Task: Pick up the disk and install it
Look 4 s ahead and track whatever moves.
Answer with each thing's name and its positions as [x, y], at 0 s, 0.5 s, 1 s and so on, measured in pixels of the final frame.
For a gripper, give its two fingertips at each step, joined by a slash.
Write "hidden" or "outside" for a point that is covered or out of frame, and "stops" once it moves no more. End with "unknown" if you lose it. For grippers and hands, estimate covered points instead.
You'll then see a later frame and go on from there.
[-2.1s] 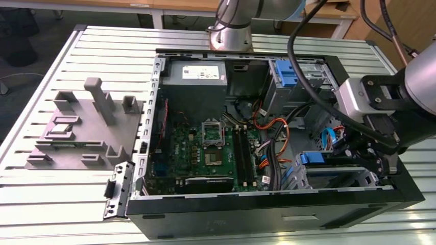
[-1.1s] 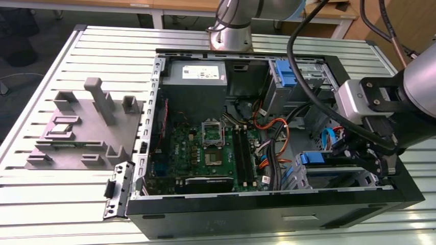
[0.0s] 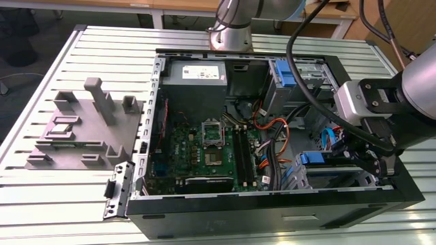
gripper: [337, 149]/[338, 152] [337, 150]/[338, 153] [336, 150]/[337, 153] [336, 150]/[337, 153] [336, 148]/[338, 155] [335, 146]/[338, 157] [337, 144]/[340, 155] [340, 142]/[343, 153] [341, 140]/[345, 151]

